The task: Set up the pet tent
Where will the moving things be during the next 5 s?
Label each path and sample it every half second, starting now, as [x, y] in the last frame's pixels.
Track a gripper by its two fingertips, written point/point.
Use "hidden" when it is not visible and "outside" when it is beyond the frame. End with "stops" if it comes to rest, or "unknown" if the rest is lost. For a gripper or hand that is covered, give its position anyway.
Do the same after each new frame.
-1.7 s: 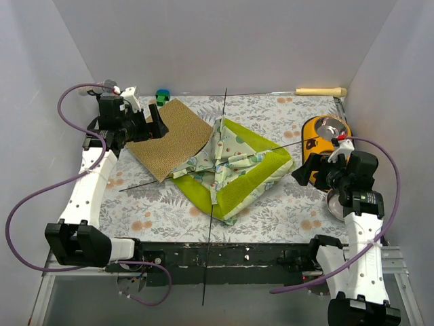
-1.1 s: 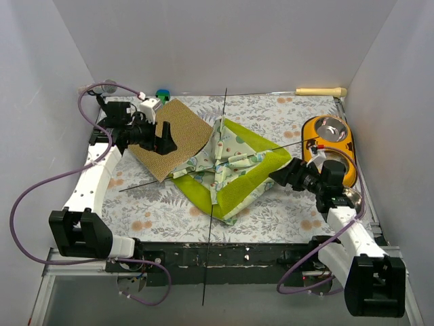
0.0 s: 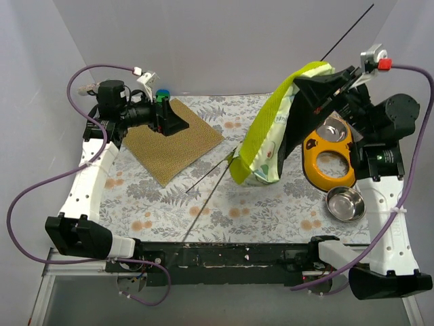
green patterned fabric pet tent: [279, 126] [263, 139] [246, 153] [230, 166] [210, 163] [207, 165] [211, 168] [209, 167] [207, 167] [179, 178] [172, 184]
thin black tent pole: [234, 163] [225, 173] [217, 183] [208, 193] [194, 198] [200, 196] [213, 192] [213, 192] [211, 191] [191, 192] [190, 190]
thin black tent pole: [275, 112] [251, 130] [227, 148] [204, 166] [203, 154] [201, 155] [197, 163] [197, 163] [196, 163] [161, 189] [149, 197]
robot's left gripper: [175, 117]/[189, 125] [185, 145]/[194, 147] [198, 156]/[202, 169] [207, 171]/[201, 195] [228, 227]/[216, 240] [246, 214]/[231, 237] [227, 244]/[205, 262] [245, 257]/[232, 266] [244, 265]/[242, 267] [258, 228]/[257, 230] [260, 215]/[259, 217]
robot's right gripper: [296, 77]/[296, 77] [262, 84]/[262, 84] [259, 121]/[259, 121] [249, 134]/[249, 134] [244, 133]/[244, 133] [225, 138]/[230, 130] [271, 159]/[284, 150] [284, 170]/[299, 165] [283, 176]/[298, 172] [269, 197]/[276, 199] [251, 191]/[257, 198]

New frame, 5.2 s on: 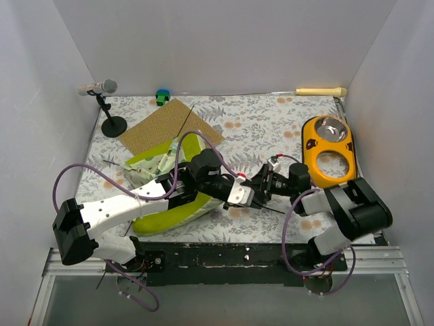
green patterned fabric pet tent: [173, 185] [174, 183] [172, 183] [166, 181] [166, 181] [165, 182] [165, 184] [181, 195] [191, 198] [194, 199] [204, 195]
thin black tent pole: [192, 188] [190, 183] [188, 181] [180, 180] [180, 179] [180, 179] [177, 178] [166, 184] [163, 189] [165, 191] [166, 186]
thin black tent pole: [149, 197] [149, 192] [146, 192] [141, 194] [141, 195] [141, 196] [143, 197] [155, 197] [161, 197] [163, 199] [172, 194]
robot's left gripper: [262, 206]/[261, 208] [262, 192]/[262, 195] [260, 189]/[259, 192] [252, 184]/[252, 186] [253, 180]/[253, 182] [253, 178]/[253, 180] [248, 179]/[247, 181] [229, 187]/[229, 190] [228, 193]/[228, 195] [226, 194]/[226, 196] [232, 190]/[233, 192]
robot's right gripper: [239, 187]/[243, 195] [223, 181]/[226, 192] [222, 184]/[222, 184] [226, 180]/[227, 191] [211, 177]/[212, 187] [206, 171]/[207, 186] [211, 174]/[211, 174] [232, 179]/[232, 179] [241, 175]/[241, 175] [245, 181]/[245, 181] [258, 178]/[258, 178]

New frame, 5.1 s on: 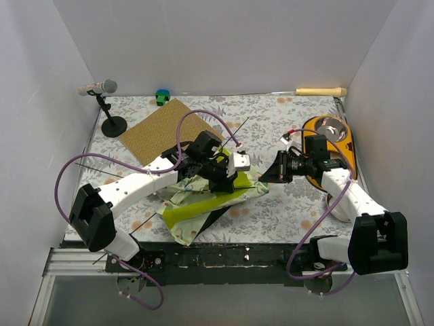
green patterned fabric pet tent: [205, 195] [206, 195] [207, 195] [207, 197] [208, 198] [211, 199] [215, 200] [221, 200] stops
thin black tent pole: [166, 185] [166, 185] [166, 186] [167, 189] [167, 190] [167, 192] [165, 192] [175, 194] stops
thin black tent pole: [174, 194] [175, 194] [175, 194] [176, 195] [177, 196] [178, 198] [183, 199] [191, 196] stops
robot's left gripper: [233, 190]/[233, 192] [234, 189]/[235, 191] [235, 189]/[235, 190] [238, 195]/[238, 196] [239, 194]/[239, 196] [243, 201]/[243, 203] [251, 202]/[251, 204] [264, 199]/[264, 200] stops
robot's right gripper: [259, 179]/[259, 179] [261, 179]/[261, 179] [259, 180]/[259, 180] [257, 181]/[257, 181] [258, 181]/[258, 181] [261, 190]/[261, 190] [263, 193]/[263, 193] [264, 190]/[269, 191] [282, 185]/[286, 181] [276, 192]/[278, 188] [274, 195]/[275, 192]

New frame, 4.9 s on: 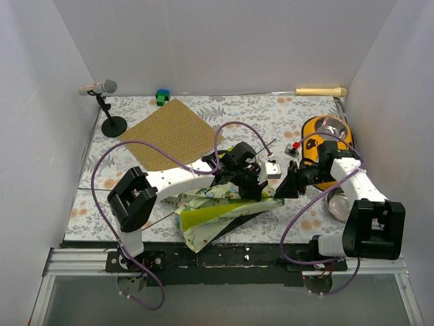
green patterned fabric pet tent: [221, 200] [221, 200] [222, 199] [224, 197] [227, 189] [229, 188] [233, 186] [240, 182] [247, 178] stops
thin black tent pole: [178, 194] [178, 194] [179, 194] [180, 186] [183, 179] [189, 179] [195, 176] [203, 172] [211, 168] [213, 165] [216, 156]
thin black tent pole: [192, 196] [192, 196] [193, 196] [195, 194] [204, 189] [206, 187] [212, 185] [222, 181] [234, 177] [238, 177] [242, 175]
robot's left gripper: [261, 199]/[261, 201] [261, 199]/[261, 201] [263, 198]/[263, 199] [263, 186]/[266, 200] [193, 146]/[199, 163] [143, 160]/[146, 177] [152, 178]/[152, 179] [166, 171]/[166, 173] [167, 165]/[167, 167] [168, 163]/[168, 165] [172, 159]/[172, 161]
robot's right gripper: [274, 195]/[275, 191] [274, 193]/[274, 193] [267, 192]/[267, 192] [269, 193]/[269, 193] [274, 191]/[274, 191] [277, 191]/[277, 191] [278, 191]/[278, 191] [275, 188]/[276, 184] [252, 163]/[255, 150] [217, 173]/[218, 158] [203, 164]/[203, 163]

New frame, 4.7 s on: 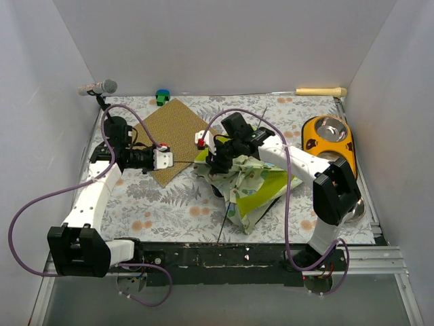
green patterned fabric pet tent: [245, 181] [244, 175] [226, 158] [205, 142] [203, 158] [199, 143] [209, 154] [213, 162] [205, 164] [208, 166] [220, 186]
thin black tent pole: [212, 163] [219, 150] [215, 120] [208, 91] [209, 108] [201, 102] [220, 104] [238, 114] [248, 135] [253, 135] [257, 127]
thin black tent pole: [239, 176] [244, 174] [233, 168] [217, 163] [201, 170] [204, 155] [227, 169] [237, 181] [221, 183] [226, 187] [242, 213]
robot's left gripper: [169, 161]/[169, 163] [175, 148]/[175, 150] [167, 77]/[184, 109] [130, 18]/[164, 54] outside/[165, 1] outside outside [232, 26]/[233, 28] [256, 84]/[257, 85] [248, 55]/[249, 56] [243, 26]/[244, 27]
robot's right gripper: [209, 172]/[210, 164] [195, 153]/[195, 152] [182, 127]/[182, 127] [202, 76]/[202, 76] [205, 104]/[205, 104] [194, 98]/[194, 98] [199, 106]/[199, 106] [244, 121]/[244, 121] [243, 157]/[243, 157] [248, 151]/[248, 151] [255, 146]/[255, 146]

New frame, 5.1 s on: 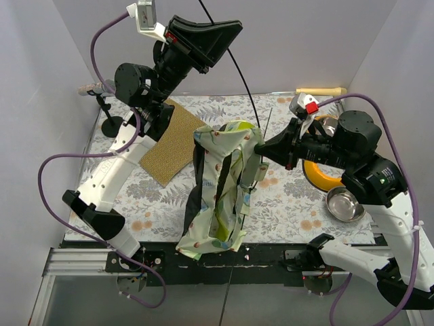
green patterned fabric pet tent: [221, 189] [226, 204] [230, 213] [250, 223] [275, 236] [277, 241] stops
thin black tent pole: [258, 126] [257, 138] [257, 149] [273, 167] [294, 184] [294, 184] [293, 182] [294, 184] [294, 184] [294, 181] [296, 179]
thin black tent pole: [244, 217] [253, 235] [266, 237] [288, 236] [306, 237] [307, 236] stops
robot's left gripper: [243, 25]/[244, 26] [242, 49]/[243, 49] [236, 49]/[237, 50] [242, 125]/[243, 127] [262, 157]/[262, 159] [256, 152]/[259, 170] [238, 178]/[239, 201] [235, 141]/[237, 152] [236, 148]/[238, 158] [240, 158]/[240, 160] [247, 167]/[247, 169]
robot's right gripper: [255, 148]/[255, 148] [256, 164]/[256, 164] [257, 161]/[257, 161] [256, 167]/[256, 165] [252, 166]/[252, 162] [258, 169]/[258, 169] [262, 169]/[262, 169] [265, 173]/[265, 173] [265, 172]/[265, 172] [263, 177]/[263, 172] [256, 179]/[257, 169]

